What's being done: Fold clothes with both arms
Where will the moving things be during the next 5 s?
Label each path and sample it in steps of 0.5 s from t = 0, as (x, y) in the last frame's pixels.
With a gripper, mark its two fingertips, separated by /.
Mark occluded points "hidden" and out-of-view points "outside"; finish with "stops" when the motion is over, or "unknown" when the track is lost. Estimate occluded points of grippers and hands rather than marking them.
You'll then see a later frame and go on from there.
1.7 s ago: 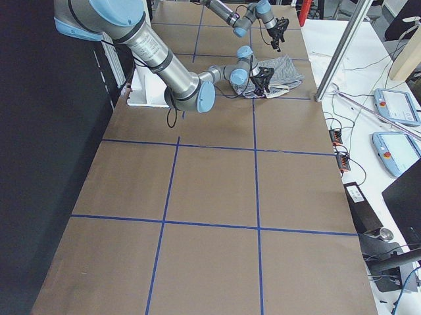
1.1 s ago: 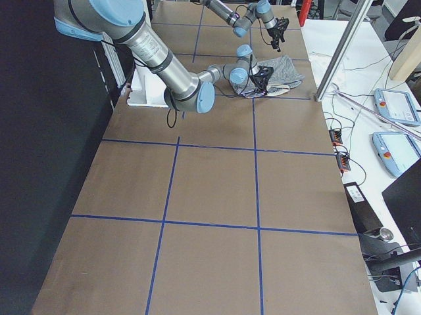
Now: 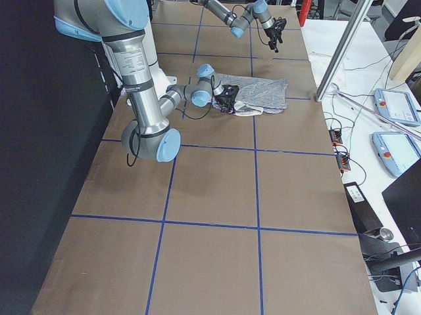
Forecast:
robot's left gripper: (281, 46)/(277, 54) (280, 46)/(276, 55) (280, 46)/(276, 55) (279, 48)/(275, 56) (278, 48)/(274, 56) (276, 48)/(272, 56) (276, 49)/(272, 57) (275, 49)/(271, 57) (274, 51)/(270, 59) stops
robot's right gripper: (236, 112)/(236, 113) (233, 115)/(233, 117) (231, 108)/(230, 117) (217, 98)/(218, 109) (207, 96)/(210, 101) (207, 99)/(209, 101) (206, 100)/(208, 101) (208, 100)/(209, 100) (211, 104)/(211, 104) (203, 112)/(203, 112) (201, 107)/(201, 110)

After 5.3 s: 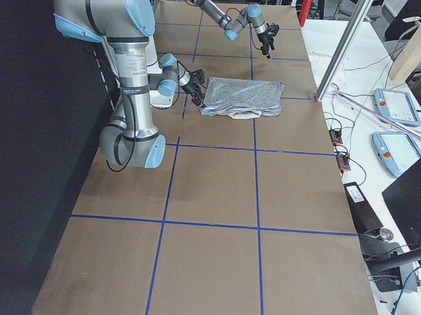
robot's right gripper: (205, 100)/(205, 107) (216, 99)/(217, 105) (214, 105)/(214, 108) (213, 107)/(213, 109) (214, 109)/(214, 109) (211, 114)/(211, 114) (208, 114)/(208, 114) (217, 105)/(218, 112) (232, 98)/(233, 108) (233, 106)/(236, 114) (237, 112)/(240, 120)

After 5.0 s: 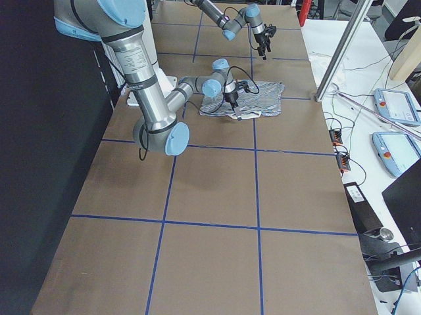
striped shirt: (242, 98) (242, 98) (242, 98) (242, 98) (242, 98) (243, 101) (244, 104) stops
robot's left gripper: (270, 54)/(265, 61) (270, 54)/(265, 61) (270, 54)/(265, 61) (269, 54)/(265, 61) (269, 54)/(265, 61) (269, 54)/(265, 61) (269, 54)/(265, 61) (269, 54)/(265, 61) (268, 53)/(264, 59) (248, 59)/(246, 63) (225, 75)/(226, 77)
robot's right gripper: (236, 112)/(240, 120) (241, 122)/(245, 130) (244, 113)/(248, 122) (248, 103)/(250, 111) (246, 109)/(249, 116) (248, 112)/(252, 120) (253, 124)/(258, 131) (256, 119)/(261, 127) (255, 113)/(259, 124) (243, 109)/(242, 124) (233, 102)/(230, 117)

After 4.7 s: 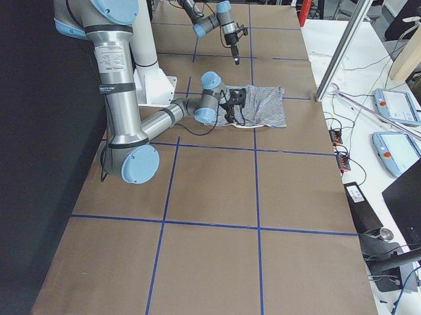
robot's left gripper: (236, 66)/(236, 68) (221, 79)/(222, 82) (218, 82)/(219, 85) (215, 83)/(216, 86) (215, 84)/(215, 87) (213, 85)/(214, 88) stops
robot's right gripper: (237, 105)/(234, 120) (233, 101)/(229, 117) (233, 101)/(229, 116) (233, 100)/(229, 116) (233, 100)/(229, 116) (233, 100)/(229, 116) (233, 101)/(229, 116) (233, 101)/(229, 116) (232, 100)/(228, 115) (224, 94)/(218, 107) (220, 98)/(213, 106)

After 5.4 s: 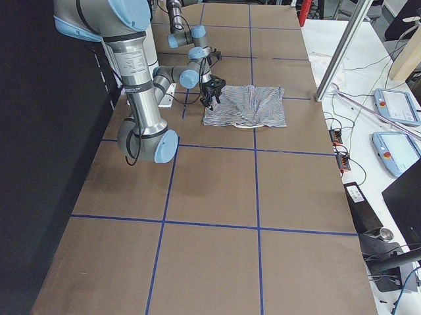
striped shirt: (245, 106) (245, 106) (245, 106) (246, 106) (246, 106) (247, 106) (244, 102) (238, 99) (232, 98) (226, 96) (223, 96)
robot's left gripper: (211, 88)/(211, 88) (211, 88)/(211, 88) (211, 88)/(211, 88) (211, 88)/(211, 88) (211, 88)/(211, 88) (211, 87)/(211, 88) (209, 75)/(209, 75) (199, 49)/(199, 49) (205, 55)/(205, 55) (222, 56)/(222, 56) (230, 67)/(230, 67)
robot's right gripper: (219, 105)/(213, 111) (218, 111)/(212, 117) (216, 113)/(210, 118) (214, 115)/(208, 121) (214, 116)/(209, 120) (212, 117)/(212, 117) (212, 103)/(212, 104) (195, 82)/(195, 83) (195, 86)/(195, 86) (218, 87)/(217, 87) (233, 97)/(232, 97)

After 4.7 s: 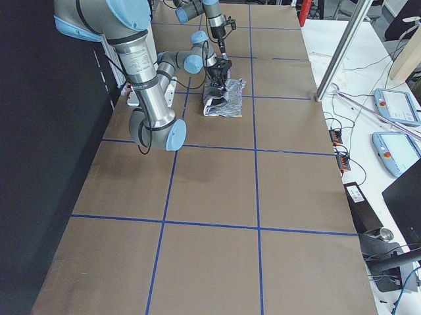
robot's left gripper: (226, 60)/(226, 60) (232, 71)/(232, 71) (234, 75)/(234, 75) (241, 67)/(240, 71) (245, 59)/(242, 66) (245, 59)/(243, 65) (245, 59)/(242, 65) (245, 60)/(242, 66) (241, 65)/(239, 72) (232, 76)/(229, 83) (233, 81)/(230, 89)
robot's right gripper: (226, 90)/(225, 91) (235, 100)/(235, 100) (236, 102)/(235, 104) (238, 92)/(233, 101) (227, 87)/(225, 98) (224, 94)/(224, 104) (234, 97)/(235, 106) (258, 100)/(257, 109) (272, 98)/(272, 108) (267, 96)/(267, 108) (265, 96)/(265, 108)

